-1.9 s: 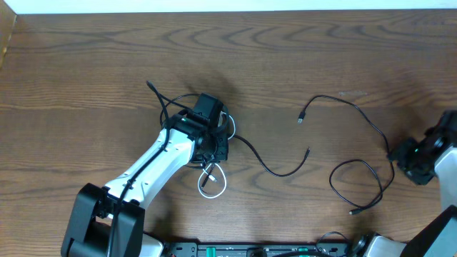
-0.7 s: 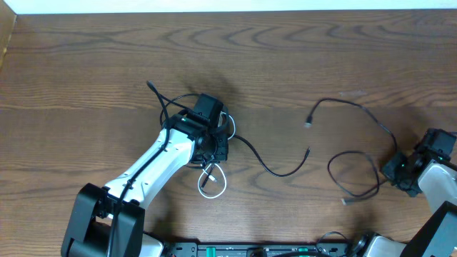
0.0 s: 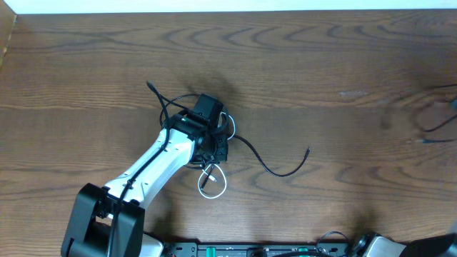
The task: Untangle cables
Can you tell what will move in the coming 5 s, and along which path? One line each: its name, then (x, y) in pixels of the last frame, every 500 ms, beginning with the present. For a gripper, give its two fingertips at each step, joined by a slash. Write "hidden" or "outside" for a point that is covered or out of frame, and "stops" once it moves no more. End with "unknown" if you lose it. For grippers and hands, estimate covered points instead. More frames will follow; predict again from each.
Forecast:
black USB cable: (433, 115) (448, 144) (443, 152) (438, 160) (438, 160) (438, 160) (438, 160) (438, 160) hidden (438, 160) (438, 160)
black USB cable: (241, 146) (245, 146) (251, 145) (258, 144) (295, 151) (309, 153) stops
white USB cable: (216, 156) (219, 155) (225, 151) (231, 148) (256, 141) (266, 138) (266, 138) (265, 138) (261, 139) stops
robot's left gripper: (218, 158)/(219, 158) (218, 158)/(219, 158) (218, 158)/(219, 158) (251, 130)/(252, 130) (287, 130)/(292, 131) (249, 143)/(262, 144) (246, 131)/(262, 129) (260, 140)/(262, 140) (252, 140)/(253, 140) (250, 132)/(265, 130) (255, 132)/(268, 130)
robot's right gripper: outside outside outside (431, 105)/(446, 120) (389, 101)/(410, 116) (357, 104)/(381, 114) (343, 111)/(368, 117) (343, 111)/(368, 118) (330, 112)/(354, 116) (310, 118)/(334, 119) (310, 118)/(334, 119)

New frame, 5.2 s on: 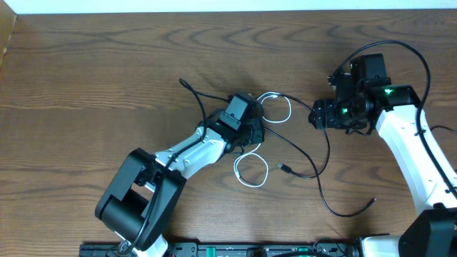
black USB cable: (309, 153) (308, 154) (306, 156) (303, 163) (303, 163) (305, 165) (307, 168) (320, 163) (340, 152) (360, 141) (361, 146)
white USB cable: (261, 139) (254, 144) (239, 151) (233, 154) (233, 153) (232, 152) (228, 152) (227, 153) (227, 155) (227, 157) (211, 146)
robot's left gripper: (254, 134)/(263, 132) (244, 139)/(248, 138) (234, 148)/(235, 148) (236, 142)/(237, 143) (236, 141)/(238, 142) (234, 141)/(235, 141) (227, 147)/(228, 147) (226, 159)/(227, 159) (214, 161)/(215, 162) (176, 148)/(177, 148) (155, 141)/(156, 140)
robot's right gripper: (310, 119)/(334, 119) (311, 120)/(334, 121) (310, 120)/(334, 121) (273, 137)/(295, 131) (240, 160)/(261, 146) (239, 155)/(257, 141) (251, 148)/(251, 148) (294, 88)/(294, 88) (388, 68)/(388, 68) (428, 103)/(428, 103) (431, 124)/(431, 124)

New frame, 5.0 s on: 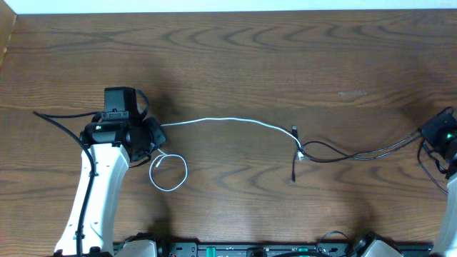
black USB cable: (361, 146) (357, 156) (361, 161) (377, 154) (394, 147) (411, 140) (441, 125) (430, 127) (426, 141) (426, 144) (426, 146)
white USB cable: (211, 146) (206, 147) (154, 153) (170, 156) (186, 158) (202, 161) (202, 161) (202, 161) (213, 161) (266, 157) (320, 154)
robot's left gripper: (155, 141)/(156, 140) (142, 140)/(143, 139) (110, 148)/(111, 147) (142, 138)/(142, 137) (200, 146)/(201, 145) (206, 150)/(208, 150) (206, 150)/(207, 150) (206, 152)/(207, 152) (205, 152)/(206, 152) (240, 116)/(241, 117) (274, 141)/(288, 149)
robot's right gripper: (431, 124)/(431, 124) (425, 135)/(425, 135) (439, 148)/(439, 148) (418, 115)/(418, 115) (389, 109)/(389, 109) outside outside outside outside (422, 73)/(448, 91) (382, 74)/(411, 85)

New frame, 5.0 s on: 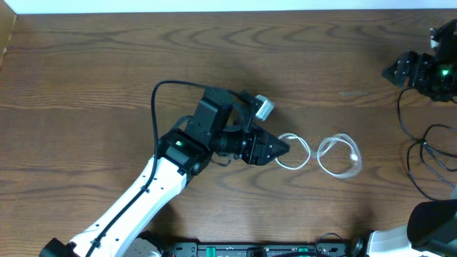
white USB cable: (320, 154) (326, 158) (326, 158) (325, 158) (325, 154) (353, 127) (446, 79) (453, 136) stops
robot's left gripper: (274, 141)/(288, 149) (221, 153)/(241, 157) (215, 155)/(236, 159) (214, 156)/(235, 160) (214, 157)/(235, 160) (214, 157)/(235, 161) (214, 157)/(235, 161) (214, 157)/(235, 161) (179, 144)/(201, 140) (144, 172)/(170, 159) (142, 184)/(170, 171)
robot's right gripper: (382, 74)/(411, 85) (354, 104)/(387, 112) (328, 144)/(357, 156) (324, 151)/(336, 159) (329, 146)/(329, 146) (374, 97)/(374, 97) outside (419, 81)/(448, 99) (347, 97)/(382, 102) (314, 123)/(348, 120) (326, 125)/(364, 122)

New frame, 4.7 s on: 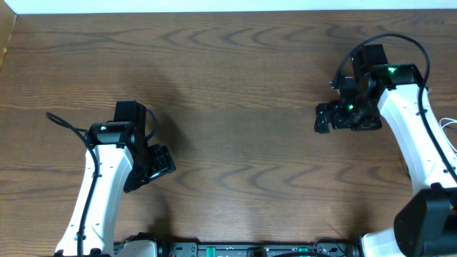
robot's left gripper: (141, 183)/(169, 171) (140, 178)/(168, 166) (122, 182)/(160, 171) (124, 194)/(162, 183) stops
robot's right gripper: (317, 128)/(351, 127) (333, 127)/(374, 123) (349, 153)/(395, 147) (347, 173)/(392, 168) (347, 177)/(391, 172) (349, 172)/(394, 167) (345, 150)/(390, 143) (340, 142)/(384, 134) (336, 140)/(379, 133) (328, 148)/(368, 140) (329, 148)/(368, 140)

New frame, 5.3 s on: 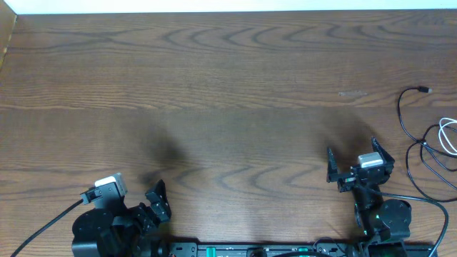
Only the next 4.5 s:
robot's left gripper: (124, 194)/(162, 183) (124, 194)/(162, 183) (124, 194)/(162, 183) (128, 192)/(165, 182) (134, 172)/(168, 165) (133, 143)/(171, 143) (131, 138)/(173, 142) (135, 144)/(174, 148) stops

